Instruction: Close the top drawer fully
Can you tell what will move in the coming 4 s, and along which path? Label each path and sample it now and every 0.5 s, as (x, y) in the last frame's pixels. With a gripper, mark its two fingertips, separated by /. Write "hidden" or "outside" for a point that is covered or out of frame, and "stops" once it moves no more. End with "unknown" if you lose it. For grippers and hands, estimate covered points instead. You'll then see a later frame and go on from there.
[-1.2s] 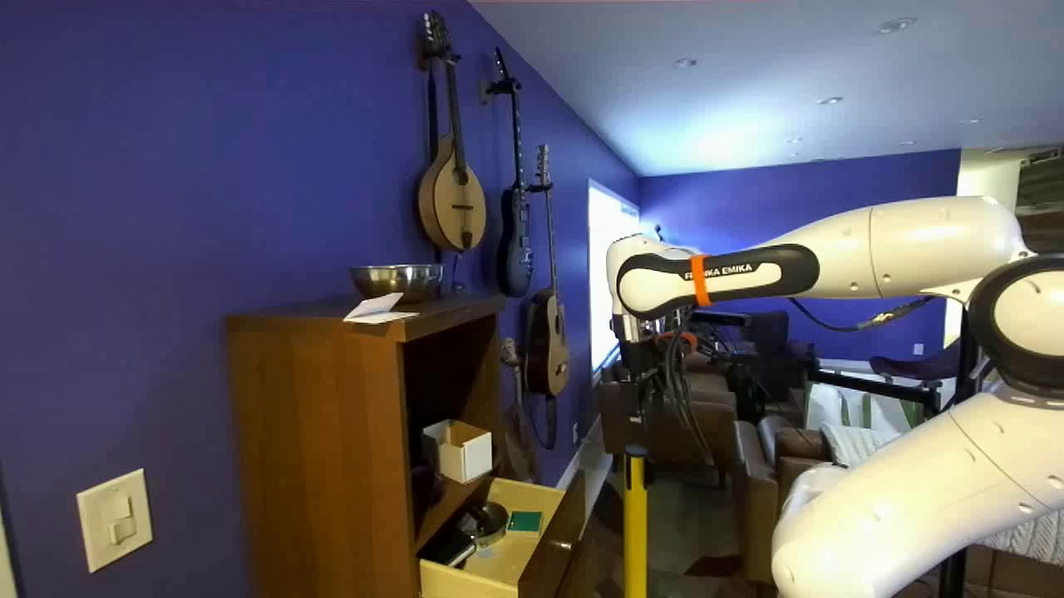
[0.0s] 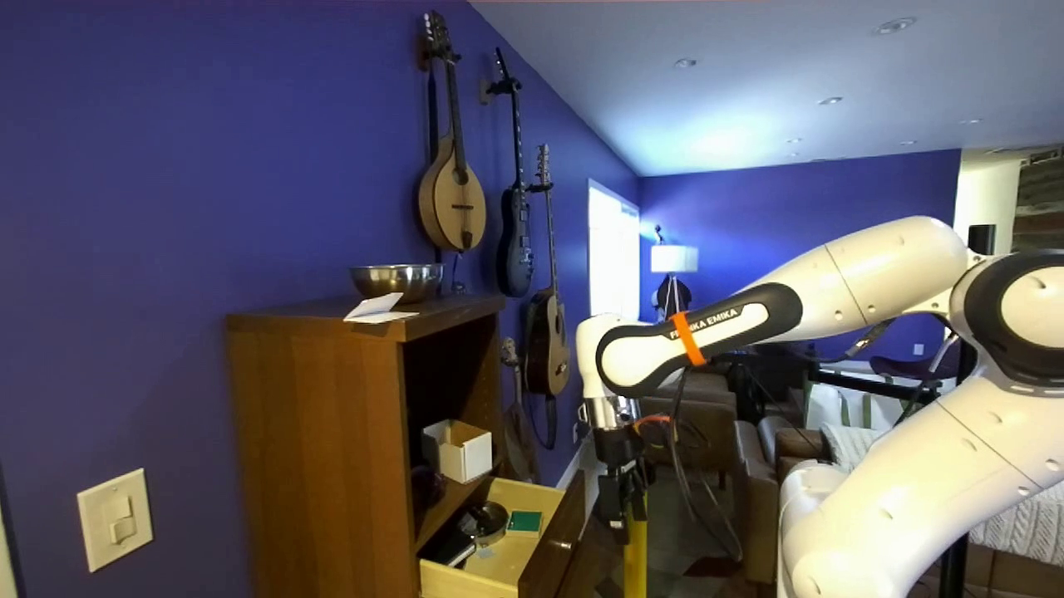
wooden drawer: (505, 542) (505, 542) (505, 542) (505, 542) (497, 543) (474, 543) (459, 543) stops
gripper: (641, 516)/(624, 538) (620, 529)/(600, 551) (572, 523)/(550, 543) (579, 528)/(560, 549) (565, 538)/(545, 561) (525, 538)/(496, 557) (488, 550)/(453, 566) (474, 553)/(436, 568) (542, 568)/(514, 583)

